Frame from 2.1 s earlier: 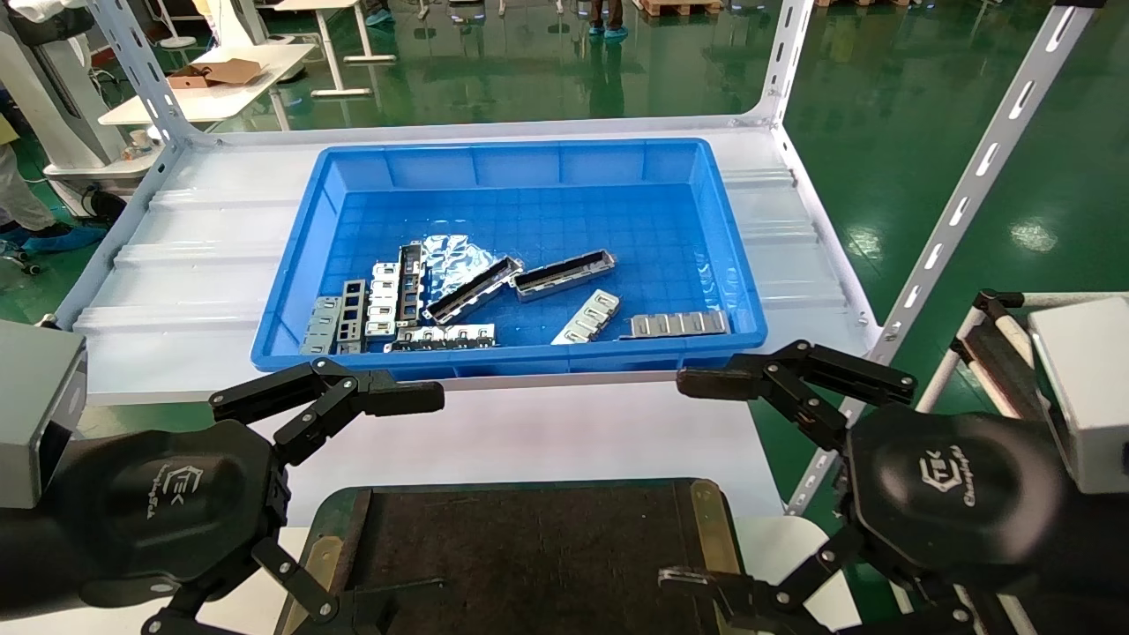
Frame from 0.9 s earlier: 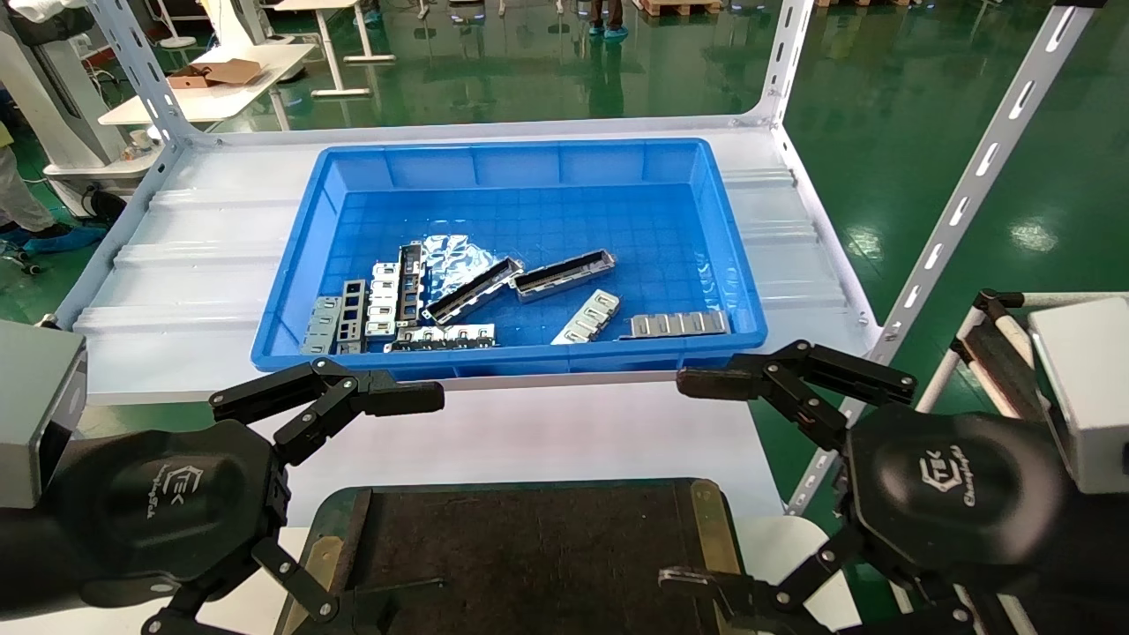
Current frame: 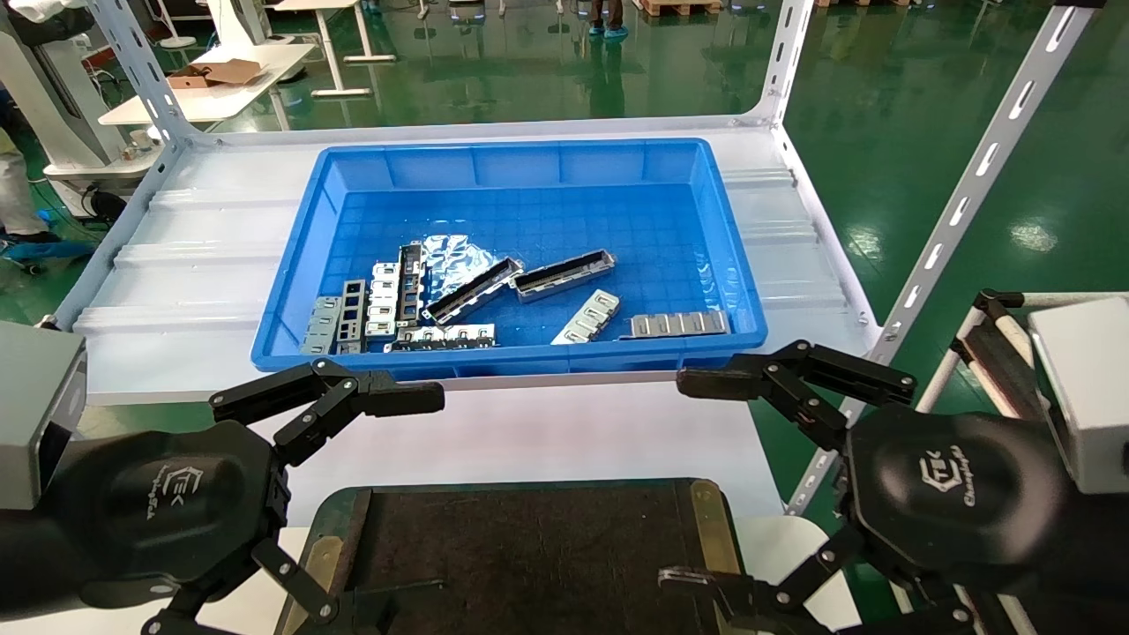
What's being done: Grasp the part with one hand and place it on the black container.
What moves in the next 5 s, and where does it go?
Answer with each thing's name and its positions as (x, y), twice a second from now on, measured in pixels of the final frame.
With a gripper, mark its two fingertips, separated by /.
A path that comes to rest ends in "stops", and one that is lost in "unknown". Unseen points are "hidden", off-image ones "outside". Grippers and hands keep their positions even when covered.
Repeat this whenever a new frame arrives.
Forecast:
robot's left gripper: (380, 564)/(388, 402) (430, 490)/(422, 358) (504, 376)/(479, 283) (544, 285)/(508, 218) (566, 244)/(524, 189) (570, 251)/(526, 202) (563, 272)/(519, 227) (562, 281)/(517, 238) (565, 286)/(523, 246) (562, 288)/(532, 261) (555, 278)/(542, 266)
robot's right gripper: (686, 553)/(693, 401) (686, 553)/(693, 401) (686, 553)/(693, 401) (686, 553)/(693, 401) (686, 553)/(693, 401) (686, 553)/(693, 401) (686, 553)/(693, 401) (686, 553)/(693, 401) (680, 544)/(688, 406) (665, 514)/(673, 425) (659, 482)/(662, 451)

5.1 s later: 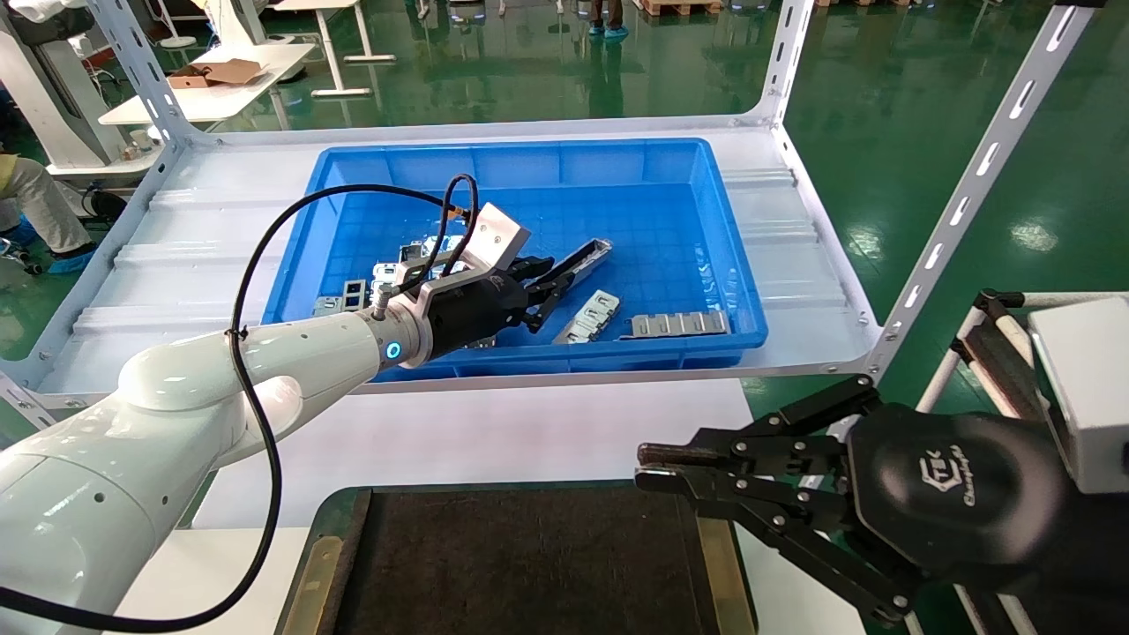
long silver metal connector housing: (570, 270) (566, 213) (609, 212) (644, 296) (657, 489) (670, 633) (633, 599) (595, 564) (584, 547) (579, 534) (583, 538)
robot's left gripper: (556, 273)/(544, 262) (551, 226)/(540, 217) (581, 221)/(571, 210) (594, 298)/(587, 281) (594, 486)/(590, 463) outside outside/(572, 627) (572, 585)/(559, 580) (565, 558)/(552, 557) stops

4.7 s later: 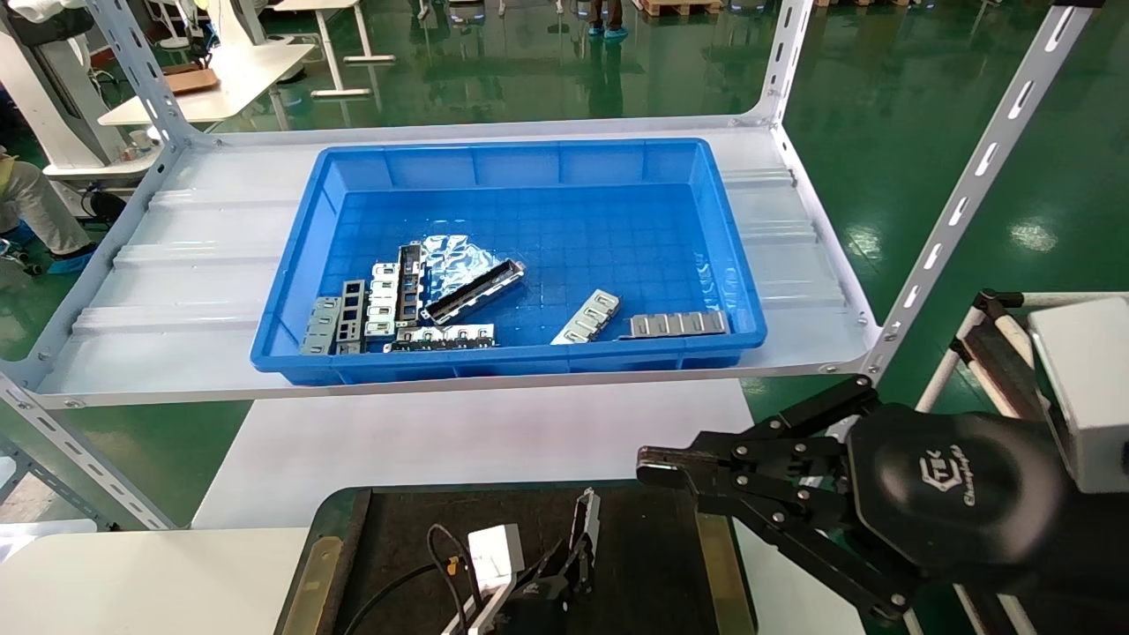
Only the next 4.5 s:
robot's left gripper: (572, 553)/(559, 555) (571, 563)/(558, 565) (574, 563)/(559, 565) (586, 548)/(559, 552) (592, 544)/(545, 546) (587, 571)/(532, 565) (561, 593)/(508, 580) (537, 633)/(489, 610) outside/(474, 624) outside
robot's right gripper: (659, 470)/(659, 463) (659, 470)/(659, 463) (659, 472)/(660, 461) (660, 490)/(664, 445) (670, 527)/(678, 417) (683, 550)/(691, 403) stops

